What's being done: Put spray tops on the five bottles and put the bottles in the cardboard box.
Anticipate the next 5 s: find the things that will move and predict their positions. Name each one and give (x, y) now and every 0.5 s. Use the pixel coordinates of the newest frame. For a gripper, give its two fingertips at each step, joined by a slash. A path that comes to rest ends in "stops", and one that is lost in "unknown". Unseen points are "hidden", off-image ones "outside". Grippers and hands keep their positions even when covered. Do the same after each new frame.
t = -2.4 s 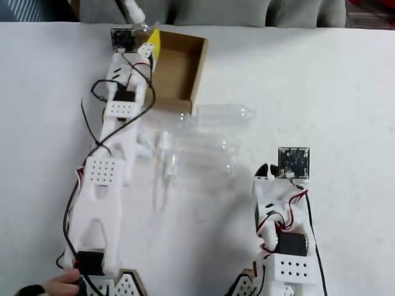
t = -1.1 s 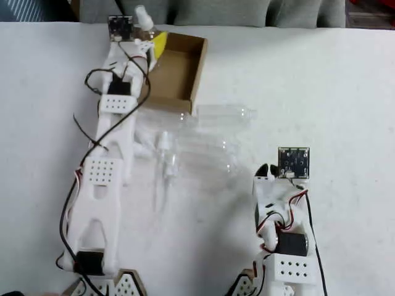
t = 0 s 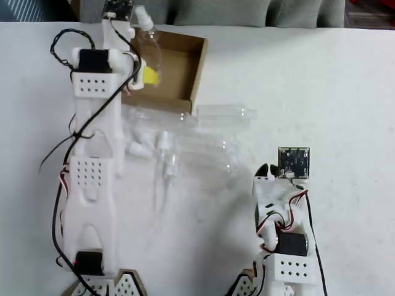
left gripper: (128, 73)/(157, 80) (123, 69)/(133, 72) (115, 88)/(124, 90) (107, 118)/(117, 121) (96, 160)/(105, 162) (83, 182)/(92, 184) (87, 187)/(95, 190) (88, 188)/(97, 191) (91, 187)/(99, 189) stops
right gripper: (266, 163)/(272, 165) (266, 163)/(272, 165) (266, 163)/(272, 165) (266, 163)/(272, 165) (268, 164)/(274, 165) (261, 155)/(267, 155) (233, 120)/(241, 119) (204, 100)/(216, 97) (191, 94)/(209, 91) (189, 93)/(207, 91) (187, 93)/(204, 90)

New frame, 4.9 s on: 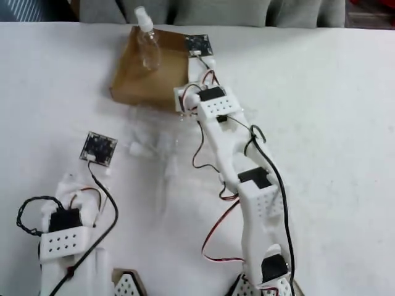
cardboard box: (159, 70) (160, 71) (163, 76) (168, 80) (173, 84) (167, 86) (161, 87) (161, 89) (162, 93) (164, 96) (164, 96)
clear bottle with spray top: (147, 41) (149, 42) (152, 45) (157, 48) (163, 51) (155, 55) (148, 58) (148, 62) (149, 65) (151, 68) (151, 69)
clear plastic bottle: (225, 115) (225, 115) (226, 117) (228, 120) (231, 123) stops
clear plastic bottle: (162, 119) (162, 120) (161, 124) (160, 128) (158, 131) (157, 134) (156, 136) (155, 140) (154, 143) (153, 146) (153, 147)
clear plastic bottle: (207, 145) (207, 145) (207, 147) (208, 149) (209, 151) (210, 152) (210, 153) (212, 154) (214, 156) stops
clear plastic bottle: (209, 165) (209, 165) (209, 168) (210, 170) (210, 172) (211, 173) (212, 174) (213, 176) (214, 178) (216, 181) (216, 181)
white spray top: (170, 175) (170, 175) (170, 178) (168, 180) (167, 182) (168, 182) (168, 183) (169, 183) stops
white spray top: (163, 151) (163, 151) (162, 155) (159, 158) (157, 162) (156, 164) (155, 166) (154, 169) (153, 172) (152, 176) (152, 176)
white spray top: (136, 149) (136, 149) (135, 152) (133, 156) (131, 160) (130, 164) (129, 168) (128, 170) (127, 172) stops
white spray top: (146, 139) (146, 139) (144, 142) (141, 145) (138, 147) (136, 150) (134, 152) (133, 155) (132, 158) (131, 162) (131, 162)
right gripper: (186, 92)/(205, 90) (190, 93)/(201, 91) (196, 96)/(202, 96) (200, 100)/(206, 100) (204, 104)/(209, 105) (201, 105)/(206, 105) (197, 106)/(204, 106) (197, 108)/(204, 108) (198, 110)/(206, 110) (199, 112)/(207, 113) (201, 104)/(212, 105)

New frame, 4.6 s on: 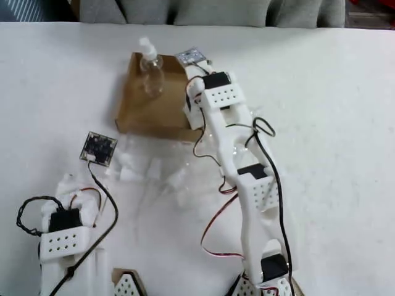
left gripper: (91, 187)/(100, 189) (90, 186)/(99, 188) (90, 186)/(99, 188) (93, 184)/(101, 187) (91, 184)/(100, 187) (98, 171)/(106, 174) (159, 166)/(166, 177) (211, 161)/(218, 182) (223, 159)/(231, 188) (228, 159)/(238, 186) (232, 163)/(241, 191)
right gripper: (199, 113)/(207, 113) (201, 102)/(213, 102) (233, 121)/(246, 121) (260, 170)/(272, 171) (304, 213)/(314, 218) (307, 215)/(317, 221) stops

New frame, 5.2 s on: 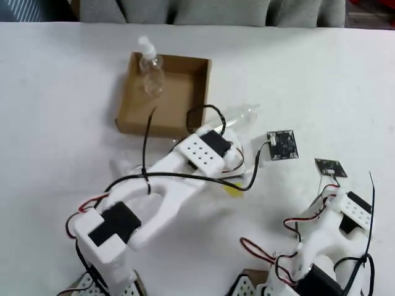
clear plastic bottle: (216, 158) (219, 152) (220, 154) (221, 156) (223, 162) (226, 170) (229, 176) (229, 174) stops
clear plastic bottle: (216, 181) (216, 179) (213, 181) (209, 183) (171, 190) (109, 201) (59, 210) (59, 210) (61, 208) stops
left gripper: (233, 165)/(242, 194) (232, 165)/(237, 199) (229, 168)/(233, 196) (226, 170)/(228, 194) (180, 177)/(188, 194) (105, 188)/(123, 195) (44, 196)/(71, 195) (43, 197)/(70, 194) (45, 194)/(72, 191) (47, 193)/(74, 189) (48, 192)/(75, 189)
right gripper: (307, 215)/(317, 221) (307, 215)/(317, 221) (307, 215)/(317, 221) (307, 215)/(317, 221) (302, 212)/(312, 217) (295, 207)/(305, 211) (275, 196)/(286, 198) (209, 164)/(222, 160) (180, 169)/(194, 163) (169, 173)/(182, 167) (171, 177)/(182, 171)

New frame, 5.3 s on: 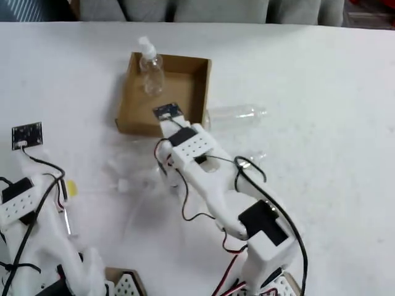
clear plastic bottle: (63, 205) (64, 204) (64, 197) (77, 180) (100, 159) (123, 139) (138, 142) (153, 146) (154, 147) stops
white spray top: (170, 184) (200, 187) hidden hidden hidden hidden hidden (207, 48) (185, 64) (159, 47) (164, 63)
left gripper: (48, 191)/(75, 188) (49, 190)/(76, 187) (49, 181)/(77, 178) (64, 163)/(94, 162) (89, 142)/(122, 146) (115, 121)/(150, 130) (130, 123)/(164, 133) (145, 126)/(177, 136) (146, 126)/(179, 137) (148, 128)/(178, 140) (148, 128)/(178, 140)
right gripper: (172, 179)/(181, 173) (199, 177)/(209, 173) (233, 181)/(244, 178) (249, 177)/(260, 176) (250, 169)/(262, 166) (252, 160)/(264, 157) (222, 94)/(244, 89) (193, 27)/(225, 20) (172, 46)/(201, 36) (146, 28)/(173, 21) (153, 45)/(177, 39)

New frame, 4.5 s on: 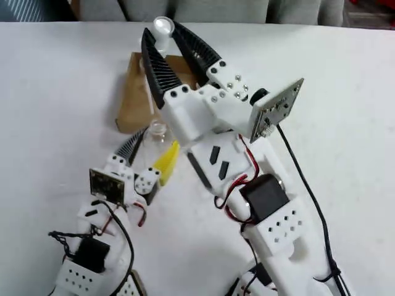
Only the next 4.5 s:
white spray top: (159, 47) (164, 63) (168, 80) (162, 110) (160, 122) (159, 124) stops
right gripper: (146, 28)/(173, 21) (153, 45)/(177, 39) (158, 65)/(180, 59) (152, 97)/(172, 90) (150, 111)/(169, 103) (161, 114)/(176, 108) (175, 115)/(185, 113) (179, 108)/(185, 107) (173, 98)/(179, 97) (182, 107)/(188, 106)

